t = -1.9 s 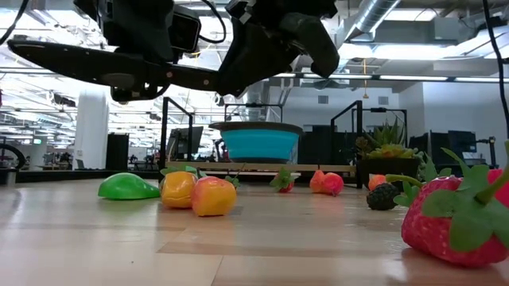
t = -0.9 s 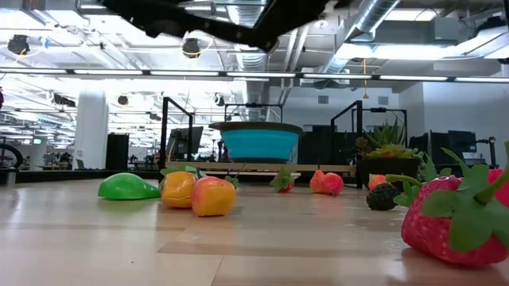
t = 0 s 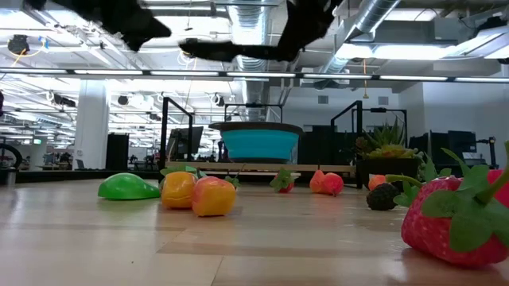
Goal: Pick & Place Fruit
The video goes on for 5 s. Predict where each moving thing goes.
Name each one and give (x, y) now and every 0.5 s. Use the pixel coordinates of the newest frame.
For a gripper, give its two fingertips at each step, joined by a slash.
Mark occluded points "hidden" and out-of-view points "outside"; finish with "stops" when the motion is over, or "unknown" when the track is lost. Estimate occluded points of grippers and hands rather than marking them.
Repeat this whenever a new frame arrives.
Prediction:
black knife: (235, 51) (274, 64) (297, 85) (307, 109) (305, 115) (296, 95) (295, 87) (295, 67) (299, 37) (303, 29) (312, 21)
robot's left gripper: (167, 35)/(167, 35) (127, 30)/(127, 30) (128, 34)/(127, 34) (128, 30)/(128, 30) (130, 32)/(130, 32) (132, 36)/(131, 36) (150, 37)/(144, 30) (166, 43)/(161, 36) (193, 48)/(190, 46) (225, 73)/(224, 75) (230, 84)/(230, 87)
robot's right gripper: (277, 59)/(278, 60) (304, 71)/(308, 71) (314, 87)/(318, 87) (316, 122)/(320, 121) (313, 120)/(317, 120) (300, 96)/(304, 95) (306, 95)/(310, 94) (314, 67)/(317, 67) (322, 34)/(326, 35) (328, 30)/(331, 31) (344, 19)/(347, 20)

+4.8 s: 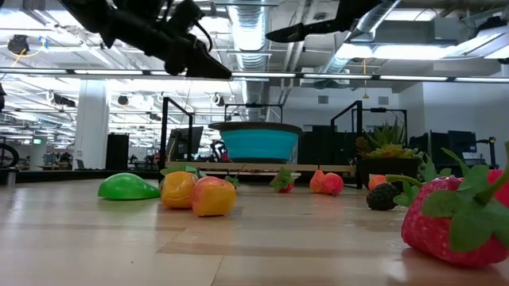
black knife: (306, 30) (319, 8) (322, 2) (323, 1) (323, 1) (323, 1) (323, 1) (323, 1) (322, 0) (321, 0) (315, 2)
blue collapsible bowl: (258, 142) (258, 142) (258, 142) (258, 142) (257, 142) (255, 140) (250, 137) (232, 129) (226, 135) (221, 140) (220, 141)
robot's left gripper: (230, 76)/(230, 78) (244, 79)/(244, 83) (253, 103)/(252, 108) (249, 117)/(248, 121) (247, 127)/(247, 132) (248, 126)/(248, 127) (245, 127)/(245, 128) (223, 104)/(223, 105) (217, 121)/(217, 123) (222, 115)/(221, 120) (221, 75)/(224, 76)
robot's right gripper: (337, 29)/(340, 30) (355, 6)/(358, 8) (362, 3)/(363, 5) outside/(363, 2) outside/(363, 2) outside/(363, 2) outside/(363, 2) outside/(363, 2) outside/(361, 0) stops

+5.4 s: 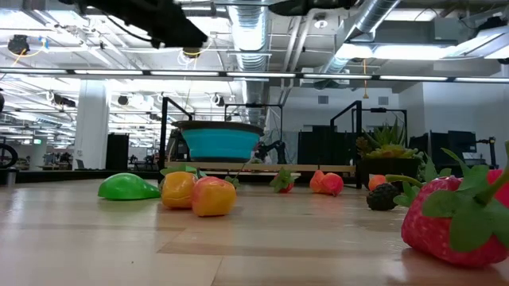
black knife: (309, 5) (290, 44) (301, 100) (297, 120) (292, 143) (290, 151) (288, 161) stops
robot's left gripper: (201, 44)/(205, 39) (177, 25)/(178, 20) (177, 28)/(177, 24) (177, 27)/(177, 23) (177, 27)/(177, 22) (177, 27)/(177, 22) (177, 27)/(177, 22) (177, 27)/(177, 22) (177, 27)/(177, 22) (177, 27)/(177, 22) (176, 43)/(177, 38)
robot's right gripper: (340, 5)/(342, 7) (315, 47)/(319, 48) (315, 103)/(319, 102) (311, 121)/(314, 120) (312, 145)/(315, 143) (308, 148)/(312, 146) (306, 139)/(315, 135) (289, 88)/(289, 88) (282, 70)/(282, 70) (285, 80)/(285, 80) (275, 58)/(275, 58)

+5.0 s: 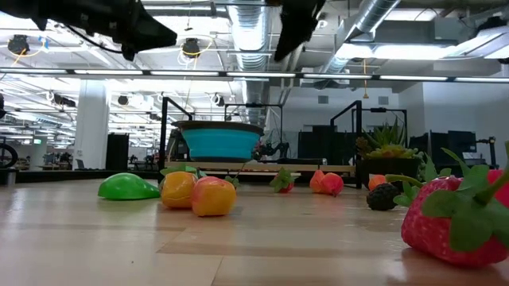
robot's left gripper: (176, 43)/(177, 38) (176, 41)/(176, 35) (177, 37)/(176, 31) (177, 37)/(176, 31) (177, 36)/(176, 31) (179, 42)/(179, 35) (185, 57)/(185, 51) (186, 56)/(186, 50) (187, 54)/(187, 48) (178, 37)/(177, 36) (167, 19)/(166, 19)
robot's right gripper: (275, 58)/(275, 58) (287, 20)/(287, 20) (312, 36)/(312, 36) (320, 48)/(320, 48) (320, 48)/(320, 48) (320, 49)/(320, 49) (320, 51)/(320, 51) (317, 57)/(317, 57) stops

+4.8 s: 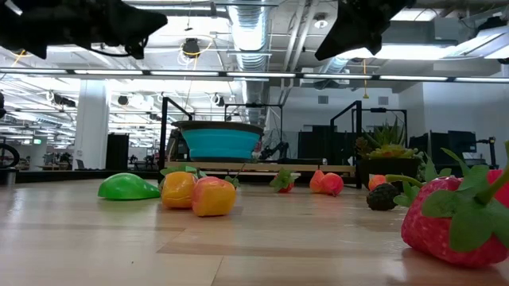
small orange-red pear: (320, 182) (320, 182) (320, 182) (320, 182) (320, 182) (320, 182) (321, 182) (315, 182) (308, 182) (302, 182) (299, 182)
red cherry with stem: (332, 184) (332, 184) (332, 184) (332, 184) (332, 184) (333, 184) (340, 184) (353, 184) (366, 185) (361, 185) (358, 184)
robot's left gripper: (167, 20)/(167, 19) (167, 20)/(167, 20) (167, 21)/(167, 20) (168, 23)/(168, 23) (168, 23)/(168, 23) (168, 23)/(168, 23) (170, 30)/(170, 29) stops
robot's right gripper: (317, 57)/(317, 57) (324, 72)/(324, 72) (321, 117)/(321, 117) (305, 142)/(317, 142) (306, 143)/(324, 144) (304, 161)/(321, 160) (313, 193)/(329, 188) (315, 194)/(326, 191) (300, 173)/(310, 172) (296, 176)/(308, 175) (287, 182)/(302, 181)

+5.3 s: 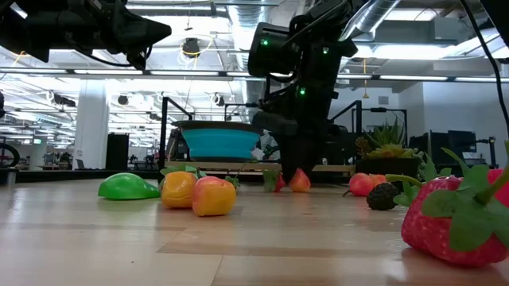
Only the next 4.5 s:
small orange-red pear: (299, 181) (298, 181) (297, 182) (297, 182) (297, 182) (303, 162) (279, 122) (253, 93) (237, 84) (231, 83)
robot's right gripper: (285, 181)/(298, 180) (293, 189)/(305, 187) (290, 193)/(301, 192) (291, 193)/(300, 192) (292, 193)/(299, 192) (297, 169)/(303, 167) (273, 128)/(278, 128) (243, 93)/(250, 93) (235, 92)/(242, 93) (223, 89)/(229, 91)

